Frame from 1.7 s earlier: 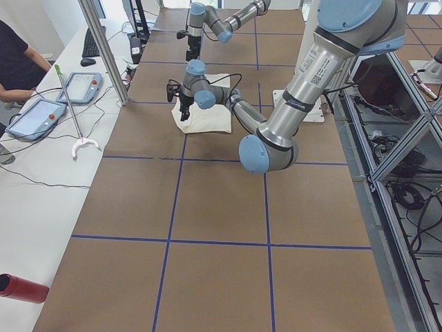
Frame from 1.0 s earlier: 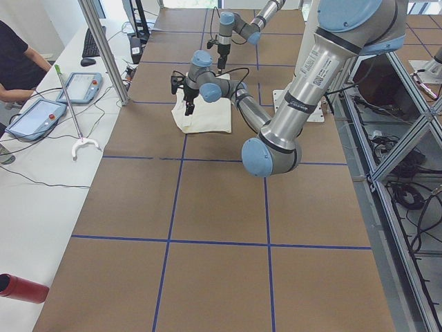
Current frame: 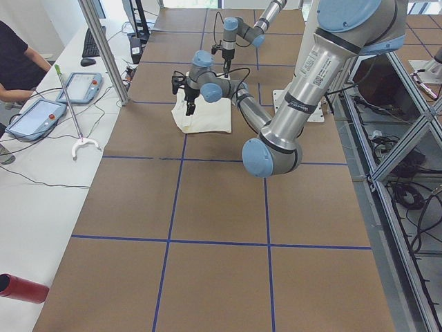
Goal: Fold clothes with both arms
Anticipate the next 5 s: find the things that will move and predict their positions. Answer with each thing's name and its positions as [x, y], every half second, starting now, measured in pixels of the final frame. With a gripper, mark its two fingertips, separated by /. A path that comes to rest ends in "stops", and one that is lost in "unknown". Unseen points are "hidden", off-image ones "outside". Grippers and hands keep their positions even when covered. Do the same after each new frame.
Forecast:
cream cloth garment: [204, 104] [222, 97] [235, 92] [238, 92] [239, 92] [239, 92] [239, 92] [235, 94] [227, 97] [216, 101] [212, 102]
robot's left gripper: [187, 115]/[186, 101] [188, 114]/[187, 100] [190, 116]/[189, 101] [209, 117]/[206, 103] [233, 122]/[228, 110] [235, 125]/[231, 115] [234, 119]/[234, 119] [224, 118]/[224, 118] [195, 119]/[195, 119] [173, 112]/[173, 111] [162, 109]/[162, 109]
robot's right gripper: [226, 78]/[227, 77] [244, 73]/[244, 73] [274, 71]/[274, 70] [265, 66]/[266, 63] [250, 60]/[252, 56] [248, 59]/[251, 56] [248, 59]/[250, 56] [247, 59]/[250, 56] [246, 59]/[249, 56] [243, 60]/[246, 56] [240, 60]/[243, 57]

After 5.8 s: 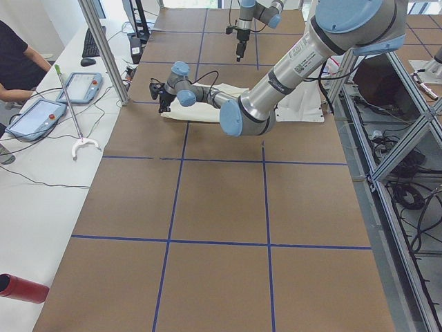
robot's left gripper: [160, 113]/[160, 112] [160, 115]/[159, 112] [169, 117]/[167, 104] [189, 111]/[188, 97] [207, 102]/[207, 87] [208, 102]/[208, 88] [208, 102]/[208, 88] [209, 103]/[209, 88] stops
robot's right gripper: [238, 62]/[241, 58] [238, 63]/[241, 59] [236, 67]/[239, 62] [235, 82]/[237, 74] [241, 93]/[241, 83] [243, 95]/[241, 84] [243, 94]/[241, 83] [241, 91]/[239, 80] [238, 86]/[236, 74] [234, 80]/[233, 69] [221, 82]/[220, 71]

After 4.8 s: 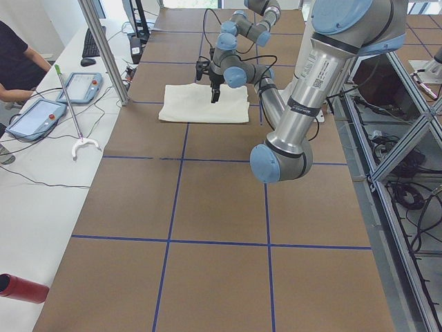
robot's left gripper: [212, 103]/[212, 88] [213, 104]/[213, 90] [230, 113]/[225, 100] [240, 120]/[234, 109] [245, 123]/[239, 114] [244, 122]/[241, 117] [245, 124]/[242, 118] [246, 123]/[244, 119] [247, 120]/[247, 120] [249, 116]/[249, 116] [249, 116]/[249, 116]
robot's right gripper: [227, 80]/[225, 69] [216, 82]/[215, 71] [220, 74]/[218, 64] [221, 71]/[220, 62] [221, 71]/[221, 62] [221, 71]/[221, 62] [221, 71]/[221, 62] [221, 71]/[221, 62] [222, 71]/[221, 62] [229, 79]/[231, 71] [237, 87]/[242, 80]

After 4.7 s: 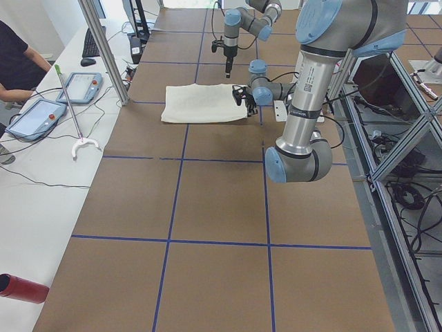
cream cloth garment: [206, 104] [206, 104] [207, 104] [207, 104] [207, 104] [207, 104] [210, 104] [216, 104] [223, 104] [224, 104] [219, 104]
robot's left gripper: [249, 116]/[249, 116] [249, 116]/[249, 116] [249, 116]/[249, 116] [250, 116]/[250, 116] [250, 116]/[250, 116] [250, 117]/[249, 116] [250, 117]/[250, 117] [252, 115]/[252, 115] [266, 109]/[266, 108] [270, 103]/[270, 102] [246, 98]/[245, 97]
robot's right gripper: [232, 82]/[236, 75] [239, 90]/[244, 83] [242, 93]/[247, 85] [242, 94]/[247, 86] [241, 94]/[246, 87] [241, 94]/[245, 88] [241, 92]/[242, 92] [242, 91]/[242, 91] [257, 84]/[257, 84] [260, 82]/[260, 82] [238, 74]/[238, 74]

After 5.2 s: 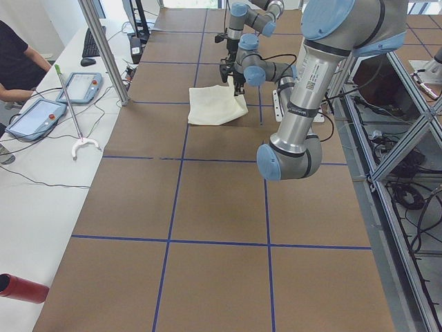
cream cloth garment: [216, 104] [212, 105] [209, 106] [207, 106] stops
robot's left gripper: [231, 95]/[231, 95] [209, 101]/[209, 100] [199, 102]/[199, 102] [191, 103]/[191, 102] [185, 105]/[185, 104] [182, 111]/[181, 99] [192, 109]/[191, 93] [197, 111]/[197, 95] [204, 110]/[205, 94] [213, 116]/[216, 100] [223, 113]/[225, 97]
robot's right gripper: [226, 74]/[226, 73] [206, 83]/[206, 82] [200, 87]/[200, 87] [198, 87]/[199, 86] [189, 77]/[196, 73] [186, 71]/[195, 66] [188, 62]/[195, 57] [185, 53]/[192, 49] stops

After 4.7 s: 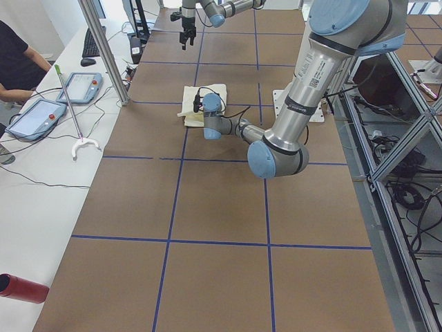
robot's left gripper: [217, 117]/[219, 101] [225, 111]/[226, 95] [225, 110]/[227, 95] [221, 110]/[222, 94] [229, 112]/[230, 96] [243, 110]/[243, 94] [245, 111]/[246, 94] [214, 135]/[218, 117] [161, 184]/[173, 168] [151, 216]/[167, 197] [162, 228]/[173, 205]
robot's right gripper: [184, 50]/[191, 46] [184, 50]/[191, 46] [184, 50]/[191, 46] [184, 50]/[191, 46] [184, 50]/[191, 46] [184, 50]/[191, 46] [183, 48]/[190, 44] [184, 37]/[188, 32] [194, 24]/[194, 17] [209, 15]/[208, 9] [216, 14]/[214, 9]

